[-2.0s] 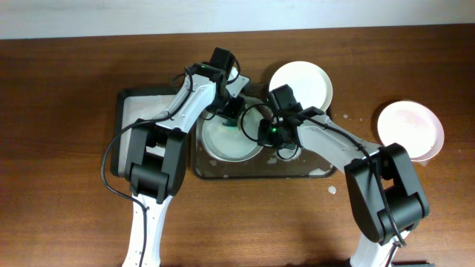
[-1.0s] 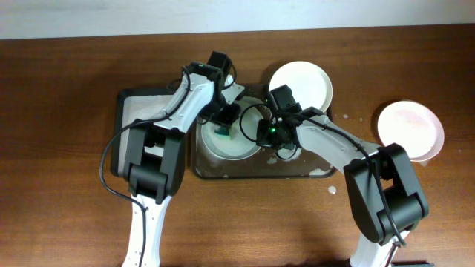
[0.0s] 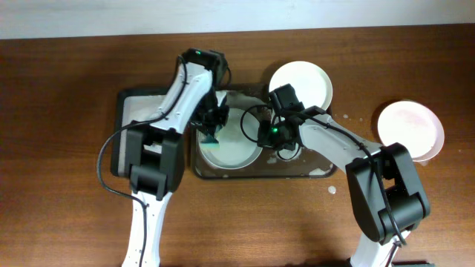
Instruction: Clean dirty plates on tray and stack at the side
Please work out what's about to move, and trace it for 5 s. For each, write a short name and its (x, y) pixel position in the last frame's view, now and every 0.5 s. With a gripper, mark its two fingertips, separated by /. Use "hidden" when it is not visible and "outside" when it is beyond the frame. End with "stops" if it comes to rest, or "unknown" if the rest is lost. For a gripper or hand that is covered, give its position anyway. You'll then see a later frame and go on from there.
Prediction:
pale blue-white plate: (231, 138) (265, 133) (290, 135) (302, 145) (303, 146) (304, 146) (304, 146) (298, 146) (298, 146) stops
green and yellow sponge: (210, 140) (198, 115) (191, 100) stops
robot's left gripper: (214, 138)/(214, 138) (192, 95)/(192, 95) (193, 92)/(193, 92) stops
robot's right gripper: (263, 142)/(263, 142) (300, 122)/(300, 122) (321, 115)/(321, 115) (319, 129)/(325, 129) (280, 152)/(289, 151) (267, 156)/(281, 155) (271, 157)/(275, 156) (249, 158)/(252, 157) (309, 129)/(319, 131) (320, 145)/(330, 147) (316, 148)/(326, 149)

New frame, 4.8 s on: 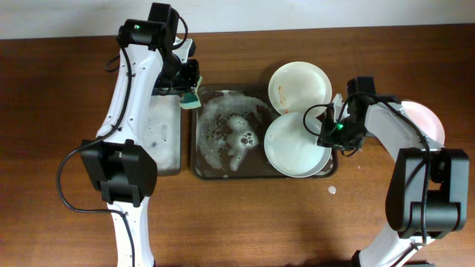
pale blue-white plate: (298, 145) (290, 146) (290, 146) (293, 122) (297, 107) (300, 105) (303, 106) (311, 107) (319, 108) (364, 112) (435, 119)
robot's right gripper: (318, 144)/(329, 145) (318, 150)/(318, 150) (322, 145)/(323, 145) (331, 124)/(331, 124) (327, 113)/(328, 113) (328, 113)/(328, 113) (327, 113)/(328, 113) (315, 115)/(315, 115) (330, 116)/(330, 116) (405, 124)/(405, 124) (458, 148)/(458, 148)

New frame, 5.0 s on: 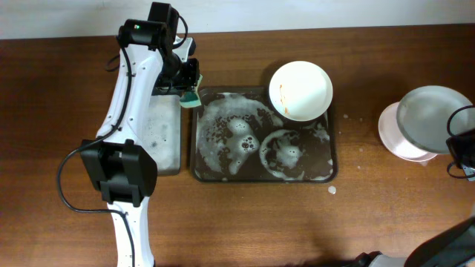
pale blue-white plate: (435, 119) (425, 124) (416, 128) stops
cream plate: (301, 90) (301, 90) (301, 90) (301, 90) (300, 105) (295, 122) (287, 133) (281, 133) (275, 133) (262, 124) (256, 124)
green and yellow sponge: (191, 96) (191, 96) (191, 96) (191, 96) (191, 96) (191, 96) (191, 96) (194, 95) (197, 94) (210, 100) (229, 112)
robot's left gripper: (193, 88)/(194, 88) (193, 88)/(194, 88) (193, 88)/(194, 88) (194, 87)/(194, 87) (194, 87)/(194, 87) (194, 87)/(194, 87) (194, 87)/(194, 87) (194, 87)/(194, 87) (197, 85)/(198, 85) (215, 96)/(216, 96) (236, 96)/(236, 96)
robot's right gripper: (458, 148)/(458, 148) (434, 152)/(436, 156) (422, 116)/(431, 127) (321, 94)/(332, 99) (303, 121)/(314, 125) (283, 147)/(294, 149) (289, 131)/(300, 133) (308, 125)/(322, 127) (301, 127)/(305, 127) (286, 125)/(287, 126) (285, 132)/(285, 132)

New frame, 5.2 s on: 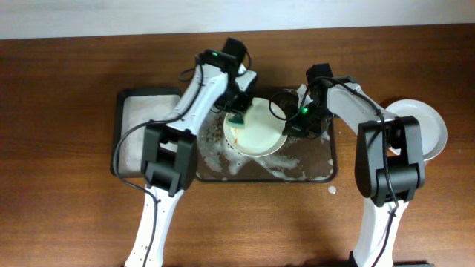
cream plate: (255, 127) (255, 130) (256, 125) (255, 126) (254, 131) (252, 132) (249, 131) (247, 131) (246, 135) (249, 129) (252, 124)
green and yellow sponge: (237, 119) (234, 133) (238, 128) (236, 126) (236, 139) (235, 142) (230, 136) (226, 135) (229, 148) (234, 145) (236, 131)
robot's left gripper: (244, 113)/(244, 113) (239, 132)/(239, 132) (245, 122)/(245, 122) (241, 118)/(241, 118) (239, 135)/(239, 135) (248, 139)/(248, 139) (230, 118)/(230, 118) (221, 131)/(221, 131) (230, 154)/(230, 154) (242, 149)/(242, 149) (238, 116)/(238, 116)

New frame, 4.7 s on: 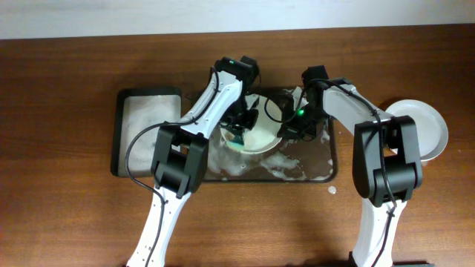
green and yellow sponge: (237, 139) (236, 126) (234, 110) (231, 105) (229, 100) (233, 135) (237, 136) (237, 128) (239, 126) stops
robot's left gripper: (243, 137)/(243, 137) (234, 110)/(234, 110) (218, 110)/(218, 110) (224, 111)/(224, 111) (216, 97)/(216, 97) (233, 129)/(233, 129) (236, 138)/(236, 138) (235, 119)/(235, 119) (238, 128)/(238, 128) (250, 128)/(250, 128) (229, 110)/(229, 110)

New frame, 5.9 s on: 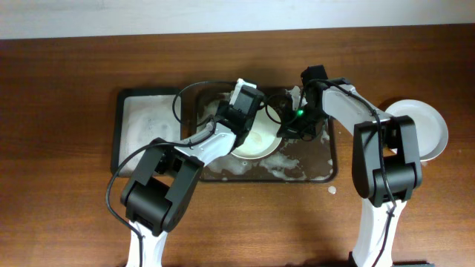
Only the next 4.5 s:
green and yellow sponge: (239, 120) (239, 136) (241, 130) (237, 117) (242, 119) (235, 112) (221, 97) (221, 97) (242, 121) (245, 128)
robot's left gripper: (234, 106)/(234, 106) (238, 133)/(238, 133) (239, 121)/(239, 121) (230, 96)/(230, 96) (245, 103)/(245, 103) (240, 107)/(240, 107) (226, 106)/(226, 106) (223, 101)/(223, 101) (246, 115)/(246, 115) (249, 125)/(249, 125)

